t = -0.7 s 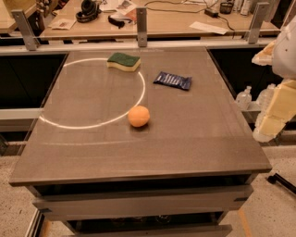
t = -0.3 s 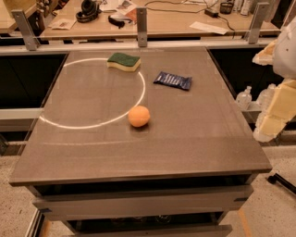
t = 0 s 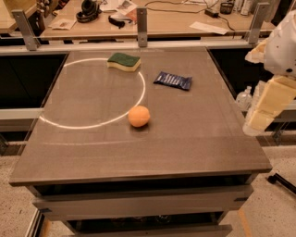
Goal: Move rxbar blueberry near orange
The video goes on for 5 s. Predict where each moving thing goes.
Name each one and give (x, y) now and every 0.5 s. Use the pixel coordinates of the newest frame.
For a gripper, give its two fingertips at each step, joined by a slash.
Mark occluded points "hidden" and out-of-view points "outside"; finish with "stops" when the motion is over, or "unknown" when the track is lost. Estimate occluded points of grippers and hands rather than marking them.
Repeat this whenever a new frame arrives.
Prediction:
robot gripper with yellowish fingers: (249, 132)/(250, 112) (234, 123)/(234, 106) (223, 114)/(224, 100) (215, 106)/(217, 94) (210, 101)/(212, 89) (197, 99)/(200, 86) (186, 96)/(188, 83) (177, 96)/(180, 82) (172, 97)/(175, 83) (170, 94)/(174, 80) (170, 92)/(173, 79)

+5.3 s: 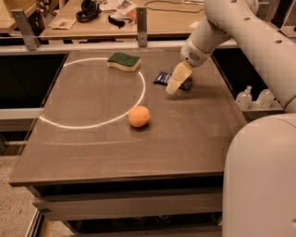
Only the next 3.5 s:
dark blue RXBAR blueberry bar: (173, 81) (173, 81) (173, 81) (173, 81) (173, 81) (173, 81) (171, 81) (171, 95)
robot gripper with yellowish fingers: (169, 92)/(173, 78) (170, 93)/(173, 79) (170, 92)/(173, 78) (171, 89)/(173, 78) (171, 87)/(173, 79) (171, 85)/(173, 79) (171, 87)/(172, 79) (171, 101)/(172, 92)

